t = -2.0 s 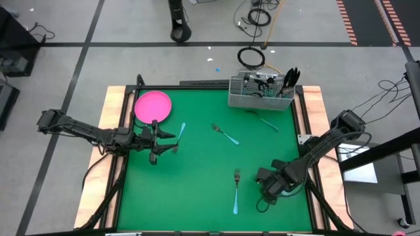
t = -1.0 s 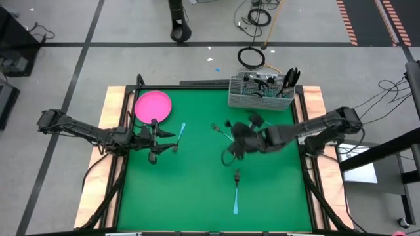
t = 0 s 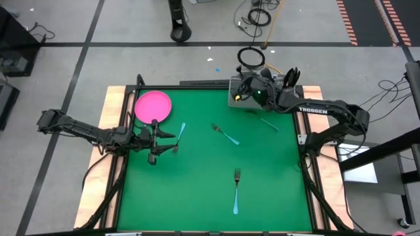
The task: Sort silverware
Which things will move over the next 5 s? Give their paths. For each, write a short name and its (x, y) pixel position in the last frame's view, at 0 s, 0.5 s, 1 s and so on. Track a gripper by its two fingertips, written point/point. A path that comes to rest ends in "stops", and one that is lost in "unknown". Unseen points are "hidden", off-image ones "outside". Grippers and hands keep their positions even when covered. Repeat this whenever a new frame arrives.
blue-handled fork: (236, 191) (236, 191) (236, 191) (236, 191) (236, 191) (236, 191) (236, 191) (236, 191) (236, 191) (237, 191) (239, 153)
robot's right gripper: (241, 75)/(241, 75) (246, 80)/(246, 80) (248, 86)/(249, 85) (245, 84)/(250, 82) (231, 131)/(234, 128) (230, 167)/(232, 166) (231, 179)/(234, 178) (233, 192)/(239, 189) (233, 192)/(239, 189) (236, 191)/(238, 190) (236, 173)/(236, 173)

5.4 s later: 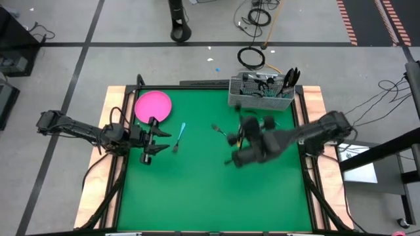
blue-handled fork: (241, 123) (245, 90) (247, 78) (247, 81) (248, 84) (248, 87) stops
robot's left gripper: (171, 137)/(170, 146) (172, 135)/(170, 144) (174, 131)/(174, 140) (175, 130)/(175, 139) (175, 130)/(175, 139) (175, 130)/(174, 139) (175, 130)/(174, 139) (175, 130)/(174, 139) (176, 133)/(175, 141) stops
robot's right gripper: (240, 119)/(240, 119) (243, 86)/(243, 86) (245, 75)/(245, 75) (248, 82)/(248, 82) (247, 82)/(249, 82) (246, 81)/(250, 79) (228, 113)/(230, 110) (214, 124)/(217, 121) (219, 131)/(222, 128) (221, 134)/(224, 128) (224, 134)/(226, 132)

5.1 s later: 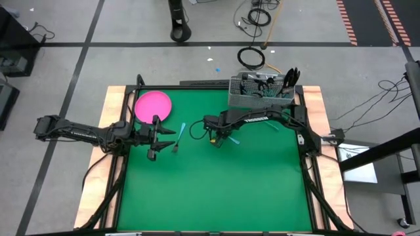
blue-handled fork: (225, 134) (230, 113) (236, 93) (241, 77) (243, 80) (246, 83) (247, 86) stops
robot's left gripper: (176, 134)/(175, 142) (176, 134)/(175, 143) (176, 134)/(175, 143) (176, 135)/(175, 143) (176, 134)/(176, 143) (176, 134)/(176, 143) (176, 134)/(176, 143) (176, 134)/(175, 143) (175, 134)/(174, 143) (167, 118)/(170, 125) (167, 120)/(171, 127)
robot's right gripper: (223, 134)/(224, 134) (218, 123)/(218, 123) (232, 74)/(232, 74) (239, 71)/(239, 71) (247, 75)/(247, 75) (248, 79)/(248, 79) (248, 79)/(253, 77) (235, 90)/(239, 86) (206, 115)/(208, 108) (184, 131)/(184, 125) (178, 137)/(176, 131)

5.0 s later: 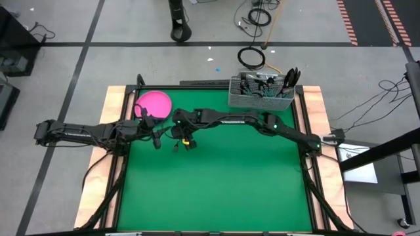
blue-handled fork: (179, 138) (180, 138) (180, 138) (184, 138) (192, 130) (206, 110) (219, 90) (237, 81) (251, 82) stops
robot's right gripper: (178, 137)/(176, 131) (177, 140)/(174, 135) (181, 143)/(179, 138) (184, 141)/(184, 140) (186, 131)/(186, 131) (198, 117)/(198, 117) (214, 91)/(214, 91) (233, 74)/(233, 74) (246, 77)/(246, 77) (247, 74)/(247, 74) (248, 74)/(248, 74)

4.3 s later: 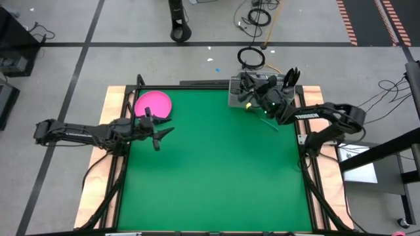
blue-handled fork: (262, 120) (262, 120) (262, 120) (262, 120) (262, 120) (262, 120) (262, 120) (262, 120) (262, 120) (259, 122) (254, 116)
robot's right gripper: (247, 75)/(247, 75) (248, 73)/(248, 73) (247, 74)/(248, 74) (243, 77)/(247, 75) (246, 96)/(249, 94) (260, 120)/(263, 118) (258, 121)/(261, 119) (259, 120)/(262, 117) (259, 121)/(262, 119) (259, 121)/(259, 121) (242, 120)/(242, 120)

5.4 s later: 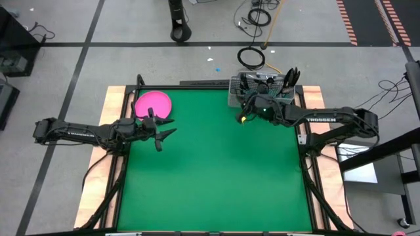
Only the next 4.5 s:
blue-handled fork: (246, 102) (243, 80) (246, 73) (247, 77) (247, 82) (247, 84) (247, 85) hidden hidden hidden
robot's right gripper: (236, 98)/(236, 98) (238, 78)/(238, 78) (242, 73)/(242, 73) (243, 74)/(244, 74) (243, 76)/(244, 75) (242, 77)/(246, 75) (249, 76)/(255, 73) (245, 70)/(247, 69) (238, 67)/(239, 67) (242, 70)/(242, 70)

